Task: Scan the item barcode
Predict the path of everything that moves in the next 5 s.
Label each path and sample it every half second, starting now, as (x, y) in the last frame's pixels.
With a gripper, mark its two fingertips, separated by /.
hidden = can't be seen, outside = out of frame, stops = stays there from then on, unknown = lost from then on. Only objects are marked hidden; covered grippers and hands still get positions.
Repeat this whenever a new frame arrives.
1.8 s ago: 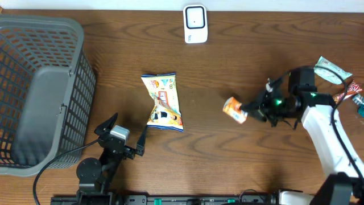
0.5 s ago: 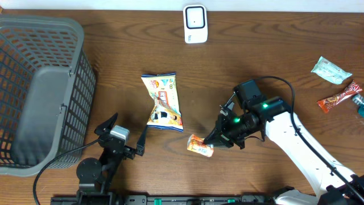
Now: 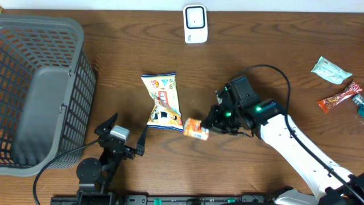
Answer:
small orange packet: (196, 129) (197, 77) (196, 51) (195, 23) (193, 9) (224, 26) (305, 58) (325, 87) (330, 110) stops
robot's right gripper: (203, 125)/(203, 125) (206, 71)/(206, 71) (203, 36)/(203, 36) (200, 14)/(200, 14) (200, 10)/(200, 10) (206, 13)/(206, 13) (329, 44)/(329, 44) (350, 122)/(350, 122) (345, 78)/(355, 103) (289, 40)/(307, 56) (165, 73)/(188, 69)

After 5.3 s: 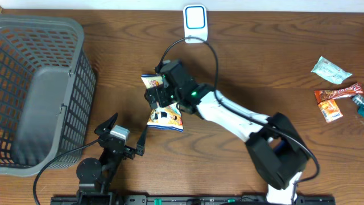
yellow snack bag with blue edges: (163, 101) (164, 100) (203, 103) (205, 98) (205, 98) (207, 99) (204, 98) (191, 96) (183, 109) (182, 114) (181, 122)
robot's right gripper: (146, 96)/(169, 87) (162, 101)/(162, 101) (205, 89)/(205, 89) (204, 85)/(219, 88) (187, 85)/(207, 90) (194, 88)/(208, 92) (204, 95)/(205, 95) (181, 92)/(181, 92) (176, 110)/(176, 110) (177, 114)/(177, 114) (178, 122)/(178, 122)

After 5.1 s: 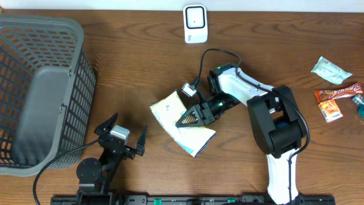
yellow snack bag with blue edges: (181, 124) (182, 125) (183, 127) (188, 131) (209, 123) (222, 95) (226, 72) (228, 55) (229, 41) (226, 42) (217, 35)
robot's right gripper: (177, 125)/(177, 125) (176, 127)/(176, 127) (176, 128)/(176, 128) (184, 135)/(184, 135) (198, 124)/(198, 124) (221, 96)/(221, 96) (215, 65)/(215, 65) (222, 46)/(223, 46) (226, 39)/(226, 39) (224, 40)/(224, 40) (216, 31)/(216, 30)

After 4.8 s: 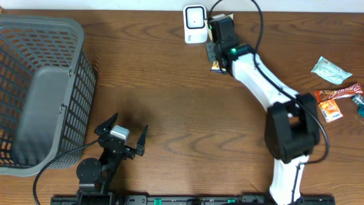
yellow snack bag with blue edges: (221, 43) (210, 22) (216, 30) (255, 51) (306, 83) (316, 87) stops
robot's right gripper: (219, 41)/(219, 41) (205, 23)/(205, 23) (211, 33)/(211, 32) (263, 53)/(263, 53) (309, 79)/(316, 81) (311, 49)/(339, 68) (307, 54)/(341, 74) (313, 76)/(349, 96) (328, 135)/outside (313, 180)/(358, 191) (310, 176)/(354, 187)

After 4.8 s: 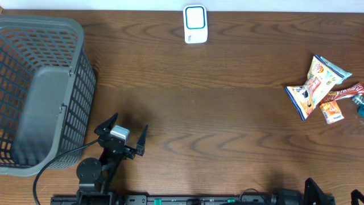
robot's left gripper: (118, 114)/(146, 125) (118, 114)/(146, 126) (118, 114)/(146, 125) (118, 114)/(146, 125) (118, 114)/(146, 125) (118, 114)/(146, 125) (118, 114)/(146, 125) (116, 114)/(144, 124) (114, 113)/(143, 123) (103, 115)/(133, 119) (101, 116)/(131, 118)
robot's right gripper: (310, 177)/(353, 189) (310, 146)/(353, 154) (294, 123)/(333, 124) (273, 109)/(307, 108) (271, 114)/(301, 118) stops

